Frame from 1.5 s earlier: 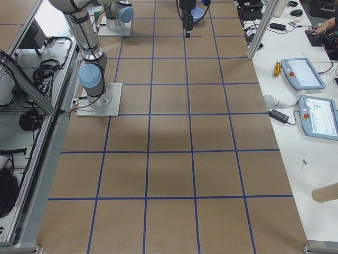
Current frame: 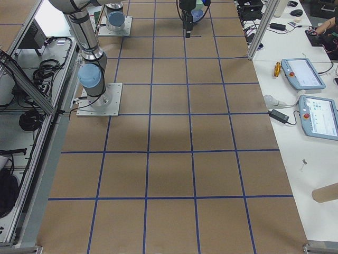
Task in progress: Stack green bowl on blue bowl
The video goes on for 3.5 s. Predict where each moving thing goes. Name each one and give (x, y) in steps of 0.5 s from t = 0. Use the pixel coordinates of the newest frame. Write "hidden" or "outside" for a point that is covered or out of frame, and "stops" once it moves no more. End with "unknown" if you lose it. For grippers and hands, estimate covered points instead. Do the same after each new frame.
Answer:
green bowl: (197, 5) (197, 7) (197, 10) stops

